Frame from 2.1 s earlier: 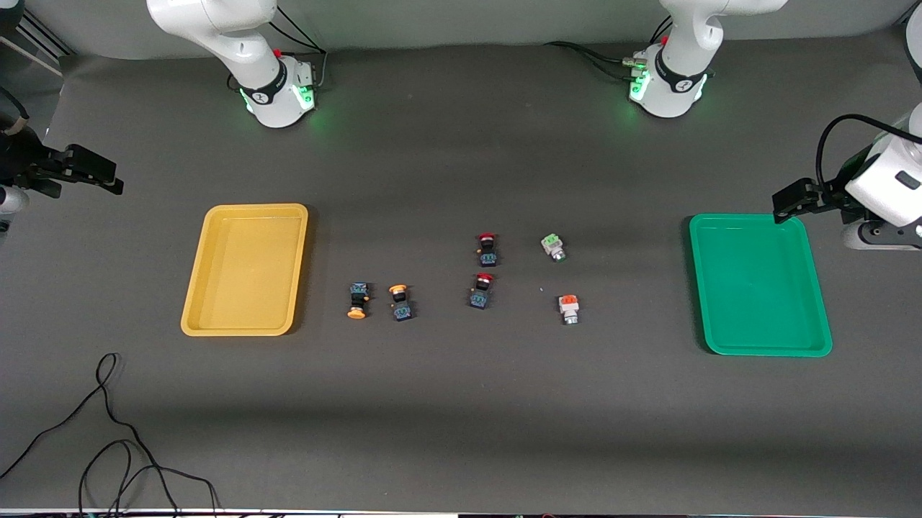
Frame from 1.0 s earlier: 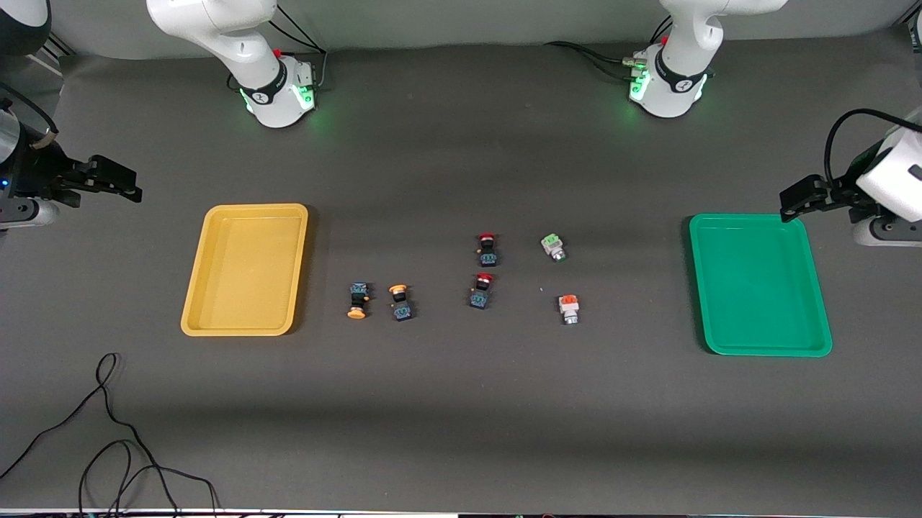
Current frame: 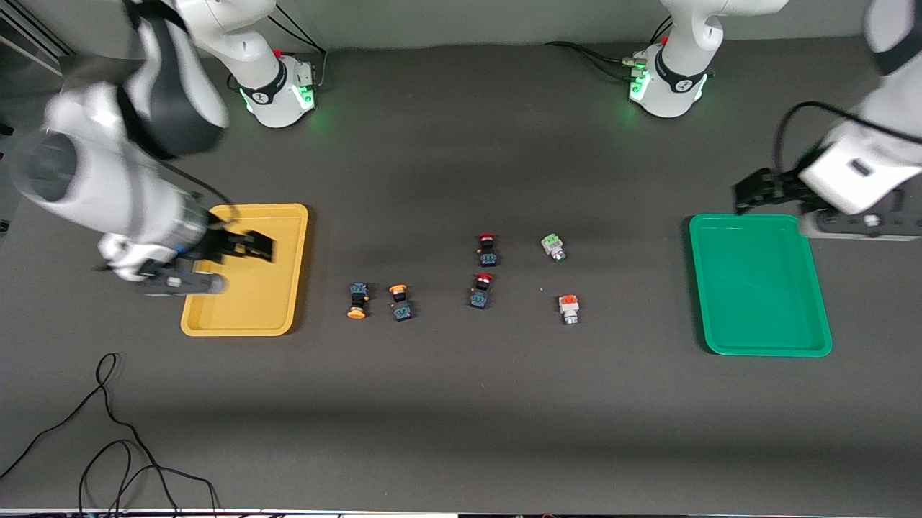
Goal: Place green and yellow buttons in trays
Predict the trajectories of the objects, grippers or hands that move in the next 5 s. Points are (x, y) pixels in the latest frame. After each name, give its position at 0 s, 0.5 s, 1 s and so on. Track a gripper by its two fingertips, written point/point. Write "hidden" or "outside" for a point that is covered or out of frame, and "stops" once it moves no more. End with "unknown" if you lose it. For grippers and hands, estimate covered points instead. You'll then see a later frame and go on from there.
yellow push button with dark body: (359, 299) (359, 299) (359, 299) (353, 299) (345, 299) (296, 289) (265, 283) (267, 283) (267, 283) hidden (267, 283)
white and green button: (553, 248) (553, 248) (553, 248) (553, 248) (553, 248) (553, 248) (553, 248) hidden hidden (699, 254) (749, 286)
robot's left gripper: (741, 210)/(801, 212) (621, 213)/(672, 202) (543, 196)/(585, 175) (542, 207)/(579, 188) (538, 221)/(572, 204) (531, 245)/(562, 230) (541, 253)/(567, 240) (544, 252)/(557, 245) (556, 232)/(572, 225) (695, 248)/(715, 247) (747, 281)/(767, 284)
robot's right gripper: (223, 258)/(269, 257) (299, 280)/(340, 280) (316, 294)/(354, 293) (338, 302)/(375, 300) (348, 310)/(363, 310) (285, 294)/(299, 294) (254, 291)/(267, 289) (256, 289)/(271, 287) (245, 287)/(282, 284) (300, 289)/(341, 289) (358, 295)/(397, 293)

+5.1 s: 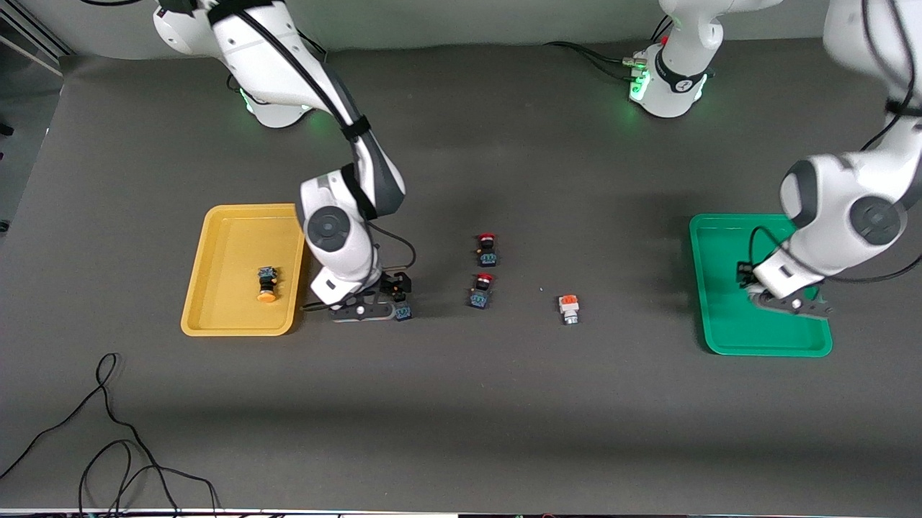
yellow push button with dark body: (401, 302) (401, 302) (396, 302) (362, 300) (286, 294) (212, 289) (230, 292) stops
white and green button: (755, 289) (732, 301) (732, 301) (732, 301) (732, 301) (732, 301) (732, 301) (732, 301) hidden hidden (732, 301)
white and orange button: (569, 308) (569, 308) (569, 308) (569, 308) hidden hidden hidden hidden hidden hidden (808, 303)
robot's left gripper: (742, 285)/(761, 288) (722, 298)/(741, 300) (733, 293)/(775, 296) (666, 290)/(709, 287) (561, 283)/(602, 276) (549, 295)/(586, 290) (549, 300)/(582, 296) (559, 308)/(575, 305) (603, 282)/(622, 280) (782, 275)/(803, 277) (796, 289)/(815, 291)
robot's right gripper: (361, 297)/(400, 295) (373, 304)/(410, 301) (382, 309)/(399, 309) (346, 309)/(363, 310) (237, 294)/(255, 293) (206, 292)/(223, 289) (218, 294)/(236, 289) (191, 294)/(226, 286) (92, 274)/(130, 261) outside/(36, 212) (23, 218)/(79, 222)

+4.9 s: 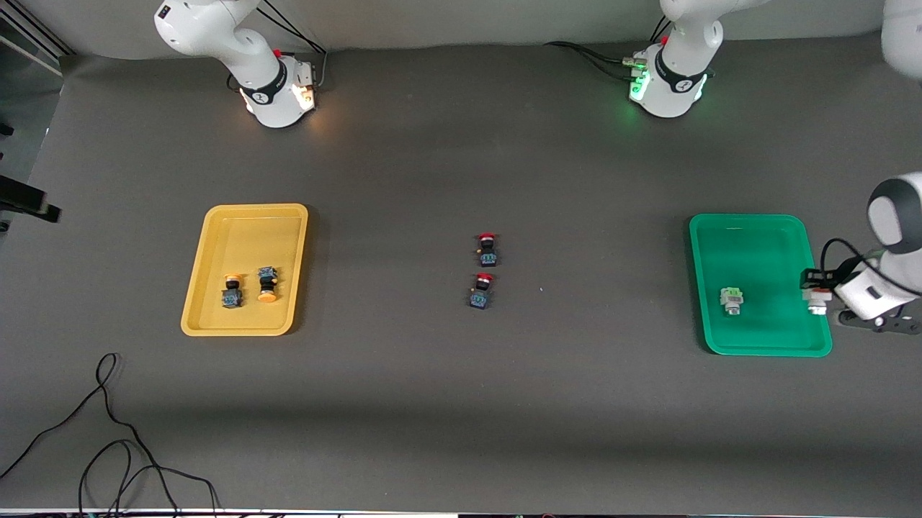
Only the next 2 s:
white and orange button: (817, 299) (787, 311) stops
robot's left gripper: (805, 284)/(824, 286) (786, 295)/(810, 298) (790, 300)/(836, 305) (809, 264)/(869, 271) (785, 217)/(850, 222)
robot's right gripper: outside/(56, 216) (37, 215)/(89, 226) (51, 228)/(93, 244) (22, 205)/(70, 215) (51, 184)/(103, 184)

